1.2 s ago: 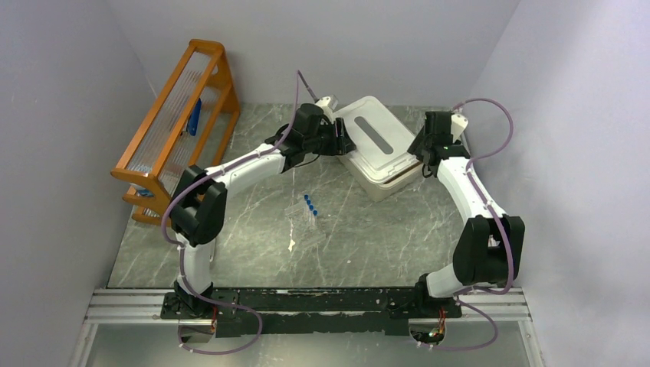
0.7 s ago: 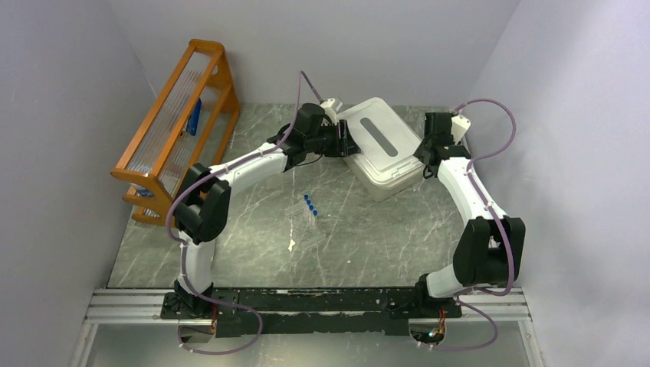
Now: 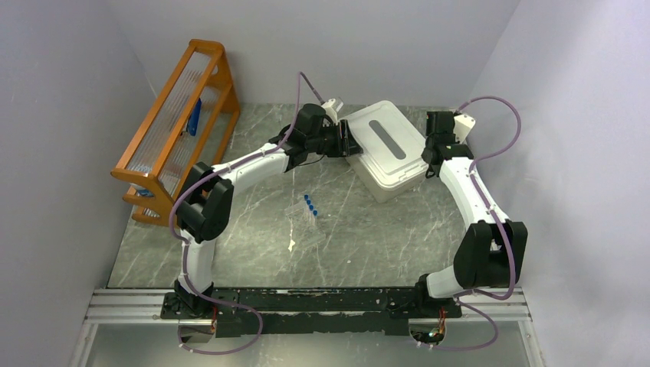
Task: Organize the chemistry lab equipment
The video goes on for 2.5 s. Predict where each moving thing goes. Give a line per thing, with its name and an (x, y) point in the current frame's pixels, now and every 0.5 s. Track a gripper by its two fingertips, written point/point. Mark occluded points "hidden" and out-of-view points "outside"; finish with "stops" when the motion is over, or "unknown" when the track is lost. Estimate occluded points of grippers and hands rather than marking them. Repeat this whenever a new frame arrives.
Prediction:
robot's left gripper: (355, 152)/(364, 152) (350, 154)/(360, 154) (345, 149)/(359, 150) (305, 127)/(328, 130) (250, 149)/(282, 153) (202, 169)/(237, 172)
robot's right gripper: (436, 157)/(440, 160) (437, 160)/(442, 163) (429, 148)/(443, 156) (389, 146)/(407, 151) (391, 149)/(411, 155) (403, 168)/(433, 181)

